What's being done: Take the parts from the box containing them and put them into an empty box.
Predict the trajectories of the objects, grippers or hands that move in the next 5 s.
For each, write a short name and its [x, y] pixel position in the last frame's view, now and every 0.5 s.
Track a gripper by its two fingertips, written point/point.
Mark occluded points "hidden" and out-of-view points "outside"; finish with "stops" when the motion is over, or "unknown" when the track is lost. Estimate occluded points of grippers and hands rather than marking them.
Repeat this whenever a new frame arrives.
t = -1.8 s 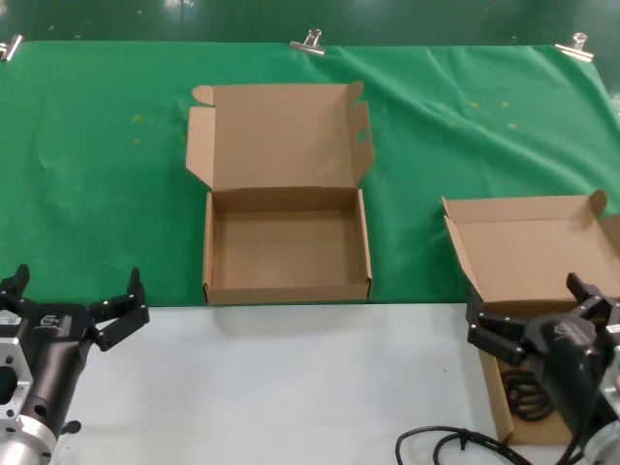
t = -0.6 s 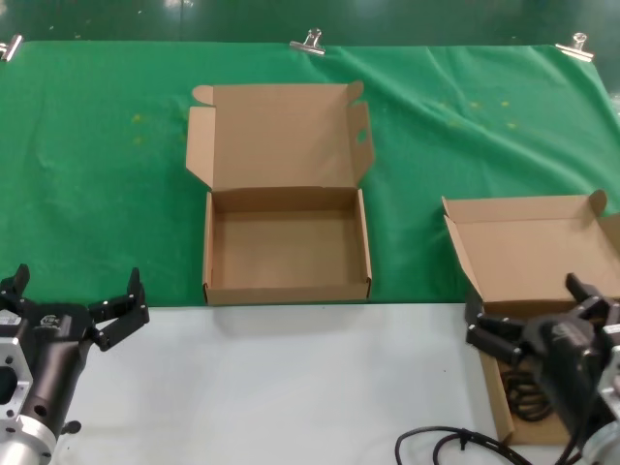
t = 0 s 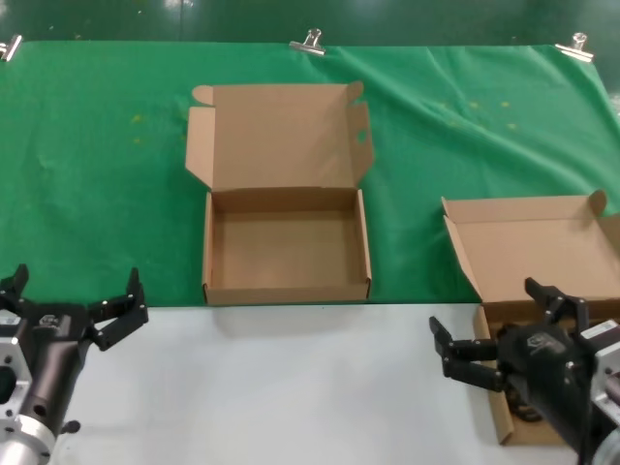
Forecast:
bundled black power cord: [570, 387] [570, 387] [570, 387] [570, 387] [570, 387] [570, 387] [570, 387] [568, 381] [562, 362] [534, 321] [453, 261]
robot's right gripper: [438, 315]/[530, 276] [461, 375]/[522, 290] [559, 458]/[563, 351] outside/[618, 326] [604, 409]/[594, 313] [594, 417]/[584, 332] [584, 406]/[578, 342] [577, 388]/[575, 360] [572, 367]/[571, 352] [559, 331]/[557, 316] [468, 258]/[466, 243]

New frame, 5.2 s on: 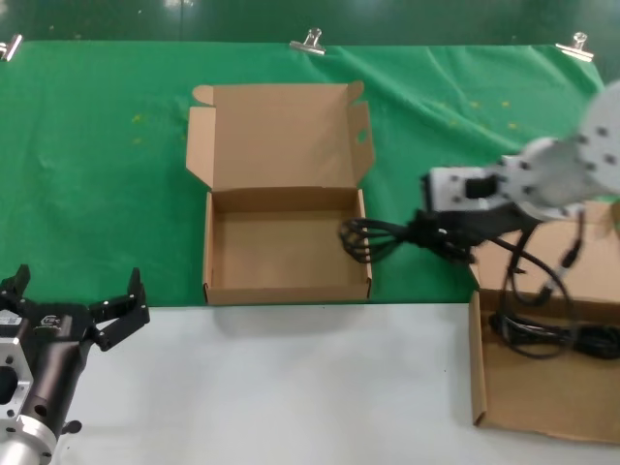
bundled black power cord: [411, 235] [341, 214] [297, 205] [299, 224] [294, 244] stops
robot's right gripper: [422, 235]/[420, 221] [331, 203]/[330, 190] [302, 207]/[301, 195] [308, 218]/[307, 201] [329, 228]/[328, 196] [333, 253]/[338, 190] [297, 273]/[326, 194] [299, 274]/[354, 203] [343, 272]/[417, 221] [420, 281]/[510, 253] [471, 291]/[569, 276]

